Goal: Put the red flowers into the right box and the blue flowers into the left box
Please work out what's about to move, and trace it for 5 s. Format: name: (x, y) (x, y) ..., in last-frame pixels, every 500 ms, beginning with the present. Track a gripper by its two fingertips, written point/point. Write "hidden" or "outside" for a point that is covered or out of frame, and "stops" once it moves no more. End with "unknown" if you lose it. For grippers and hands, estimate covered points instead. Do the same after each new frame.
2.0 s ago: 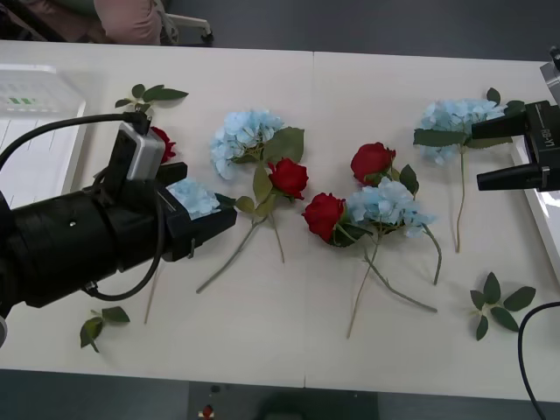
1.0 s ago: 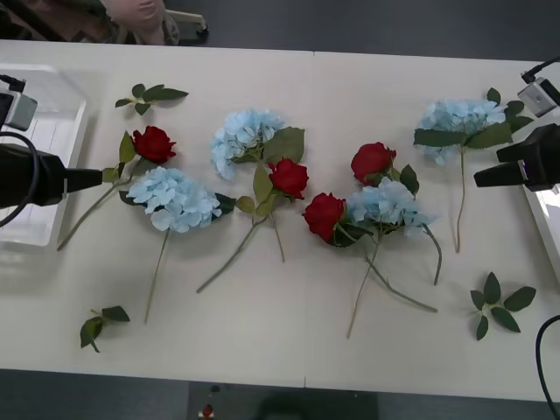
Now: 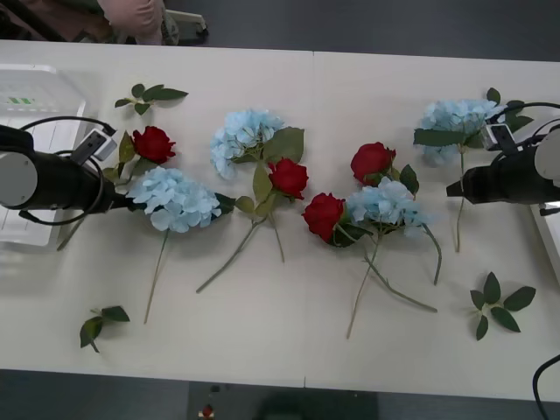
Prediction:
red rose: (133, 169) (133, 169) (132, 168) (142, 152) (168, 118) (189, 85) (169, 105) (122, 161) (105, 186) stops
blue hydrangea: (460, 143) (460, 143) (455, 140) (443, 135) stops
red rose: (347, 239) (347, 239) (342, 246) (334, 257) stops
robot's left gripper: (128, 199)/(95, 175) (139, 190)/(111, 165) (125, 177)/(123, 175) (143, 154)/(143, 154) (133, 107)/(132, 107) (177, 59)/(177, 59) (140, 114)/(139, 114) (101, 136)/(91, 133) (118, 157)/(75, 140) (126, 212)/(89, 191) (123, 199)/(84, 182)
robot's right gripper: (451, 191)/(492, 187) (433, 190)/(463, 187) (455, 190)/(455, 190) (447, 176)/(448, 176) (433, 169)/(461, 168) (452, 156)/(484, 143) (439, 145)/(455, 113) (439, 146)/(450, 113) (439, 146)/(450, 113) (440, 152)/(456, 121) (422, 150)/(438, 119)

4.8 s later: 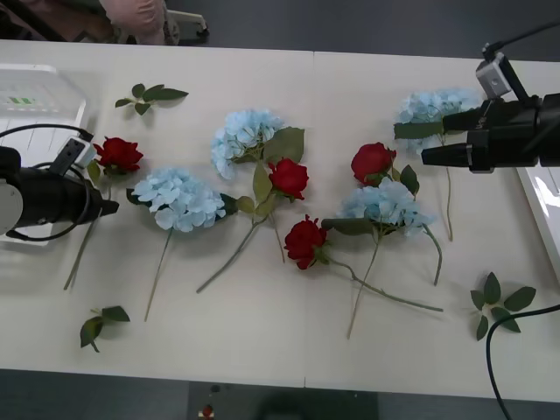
red rose: (105, 186) (105, 186) (109, 189) (112, 181) (133, 106) (217, 48) (291, 35) (321, 35) (339, 35) stops
robot's left gripper: (115, 206)/(76, 186) (135, 195)/(97, 180) (120, 188)/(110, 184) (119, 183)/(118, 183) (141, 109)/(141, 109) (227, 45)/(227, 45) outside outside outside outside outside
robot's right gripper: (424, 153)/(443, 124) (426, 151)/(437, 119) (444, 155)/(449, 118) (445, 153)/(448, 115) (445, 151)/(448, 112) (445, 150)/(448, 110) (417, 135)/(423, 99) (355, 118)/(373, 90) (335, 113)/(357, 86) (329, 107)/(333, 102) (331, 101)/(331, 101)

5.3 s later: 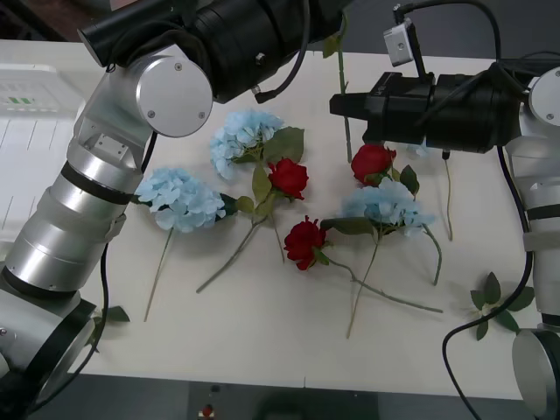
red rose: (339, 33) (390, 42) (502, 60) hidden hidden hidden hidden hidden hidden hidden hidden
blue hydrangea: (178, 213) (178, 213) (178, 213) (178, 213) (178, 213) (181, 210) (185, 206) (184, 199) (169, 192) (50, 139) hidden
robot's left gripper: outside outside (264, 140)/(229, 139) (181, 243)/(144, 223) (156, 254)/(122, 232) (174, 235)/(141, 211) (192, 220)/(163, 202) (181, 211)/(180, 210) (161, 201)/(161, 201) outside outside
robot's right gripper: (331, 101)/(331, 101) (369, 107)/(369, 107) (512, 138)/(512, 138) outside outside outside outside (484, 136)/(526, 134) (440, 150)/(480, 149) (428, 163)/(468, 159) (419, 166)/(458, 162)

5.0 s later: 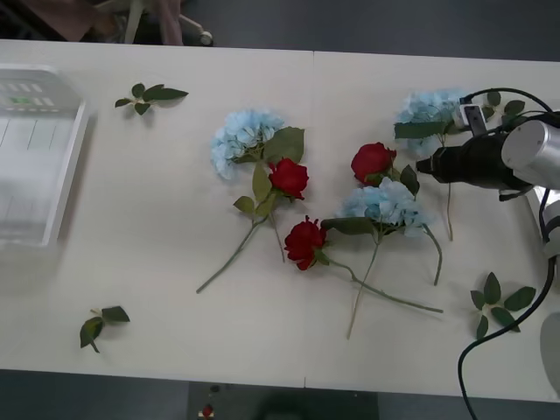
blue hydrangea: (439, 133) (438, 133) (429, 134) (447, 80) (410, 35) (355, 18) (337, 13) (337, 13) (337, 13) (319, 15) (253, 18)
robot's left gripper: outside outside outside (101, 132)/(56, 129) (185, 132)/(142, 132) (229, 94)/(191, 105) (269, 112)/(242, 122) (341, 118)/(304, 124) (369, 141)/(343, 141) (360, 136)/(359, 136) (333, 137)/(332, 137)
robot's right gripper: (419, 166)/(458, 162) (418, 171)/(448, 169) (433, 171)/(433, 171) (447, 129)/(447, 129) (409, 84)/(409, 84) (354, 68)/(354, 68) (335, 52)/(335, 52) stops

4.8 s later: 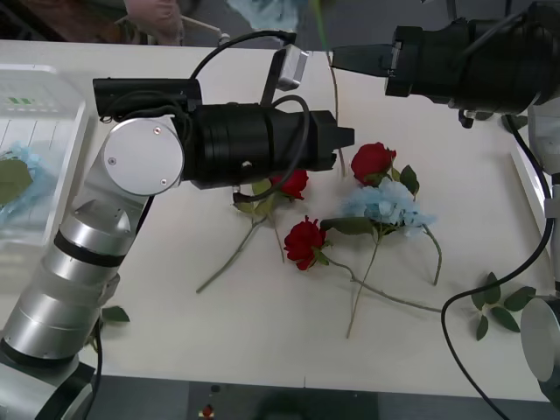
blue hydrangea: (302, 18) (179, 18) (5, 156) hidden hidden (37, 128) stops
red rose: (393, 187) (393, 187) (393, 187) (393, 187) (393, 187) (393, 187) (393, 187) (398, 185) (403, 185) (406, 185) (410, 184)
robot's left gripper: (351, 135)/(351, 135) (231, 122)/(230, 122) (0, 132)/(0, 132) outside outside outside outside (61, 128)/(21, 135) (172, 137)/(132, 144) (223, 127)/(186, 147) (254, 122)/(220, 148)
robot's right gripper: (333, 53)/(337, 53) (330, 52)/(339, 52) (346, 73)/(352, 71) (423, 156)/(435, 158) (455, 195)/(490, 202) (423, 177)/(464, 181) (399, 188)/(439, 188) (414, 191)/(432, 191) (423, 196)/(423, 196) (410, 196)/(436, 196) (405, 201)/(431, 201)

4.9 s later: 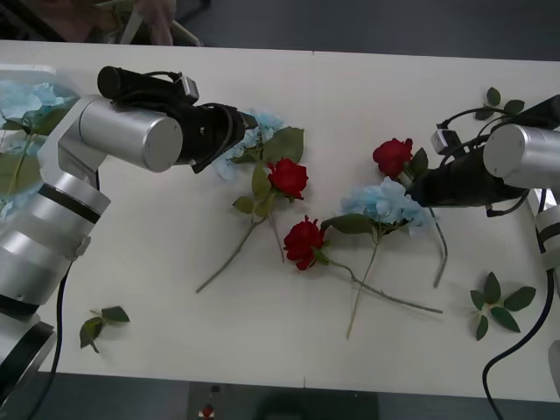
blue hydrangea: (256, 155) (258, 154) (260, 154) (262, 154) (264, 154) (243, 136) (222, 118) (201, 100) (184, 126) (171, 147) (171, 147)
robot's left gripper: (253, 123)/(218, 149) (268, 138)/(233, 161) (270, 140)/(231, 156) (266, 157)/(225, 154) (259, 158)/(222, 153) (242, 165)/(229, 162) (236, 160)/(236, 160) (178, 126)/(178, 126) (159, 159)/(136, 153) (192, 135)/(150, 144) (210, 143)/(178, 173)
robot's right gripper: (408, 196)/(434, 197) (416, 202)/(418, 202) (431, 188)/(431, 188) (546, 160)/(546, 160) outside outside outside (533, 197)/outside (433, 187)/(473, 194) (377, 223)/(422, 233) (375, 249)/(421, 258)

